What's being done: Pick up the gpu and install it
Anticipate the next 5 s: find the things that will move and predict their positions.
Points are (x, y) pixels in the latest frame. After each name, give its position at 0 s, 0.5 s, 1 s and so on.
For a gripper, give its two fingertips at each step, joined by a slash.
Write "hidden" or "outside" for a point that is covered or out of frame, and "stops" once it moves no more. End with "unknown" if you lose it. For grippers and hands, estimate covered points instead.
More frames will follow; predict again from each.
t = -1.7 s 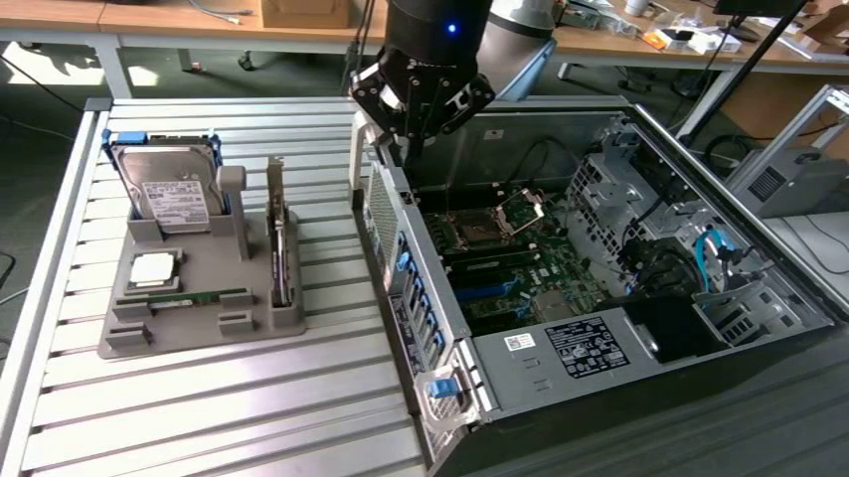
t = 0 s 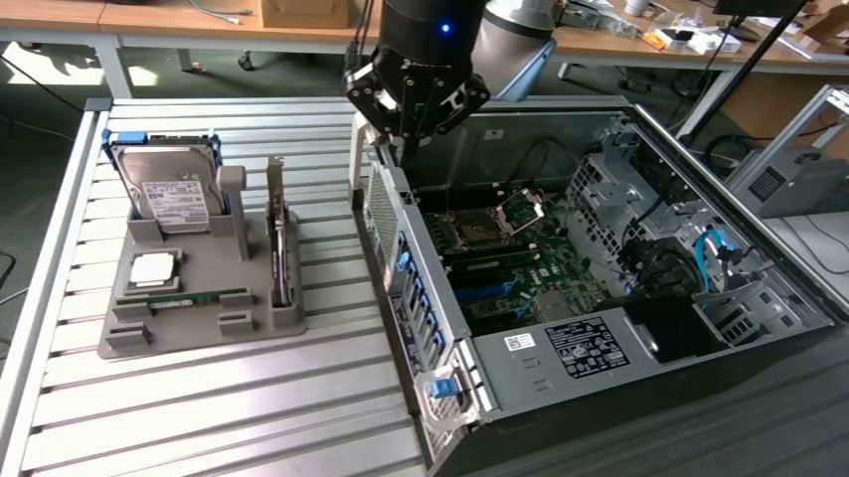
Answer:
gripper: (405, 161)/(405, 161) (404, 161)/(404, 161) (402, 161)/(402, 161) (400, 162)/(400, 162) (398, 162)/(398, 162) (396, 162)/(396, 162) (395, 162)/(394, 162) (393, 162)/(393, 162) stops

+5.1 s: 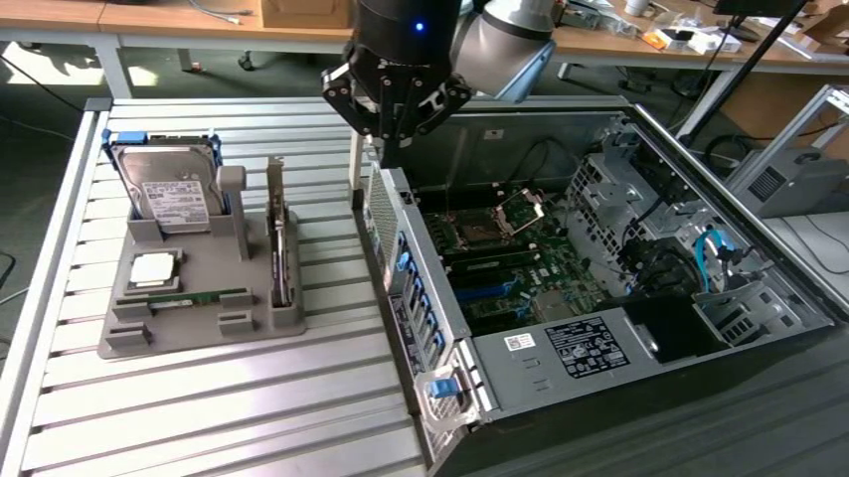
gripper: (387, 162)/(387, 162) (385, 163)/(385, 163) (384, 163)/(383, 163) (382, 163)/(382, 163) (380, 163)/(380, 163) (378, 163)/(378, 163) (376, 163)/(376, 163) (375, 163)/(375, 163) (372, 163)/(372, 163) stops

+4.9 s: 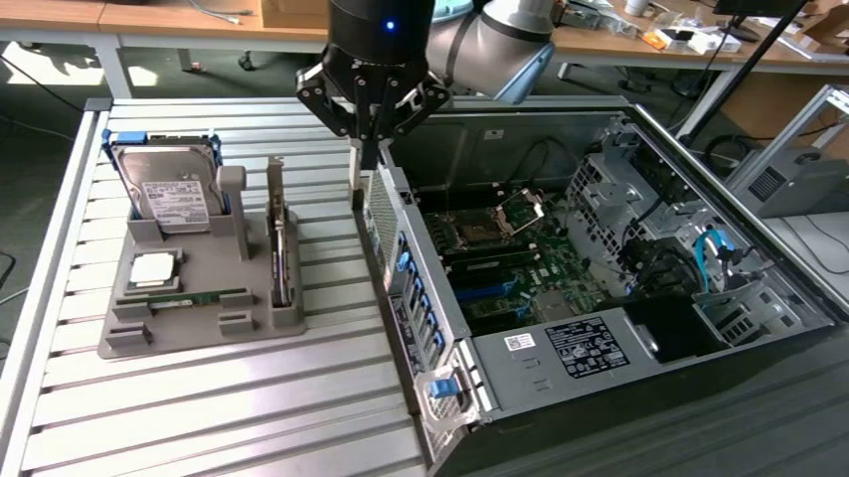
gripper: (367, 164)/(366, 164) (364, 164)/(364, 164) (361, 164)/(361, 164) (360, 164)/(359, 164) (358, 164)/(358, 164) (357, 164)/(356, 164) (355, 164)/(355, 164) (354, 164)/(354, 164) (352, 165)/(351, 165) stops

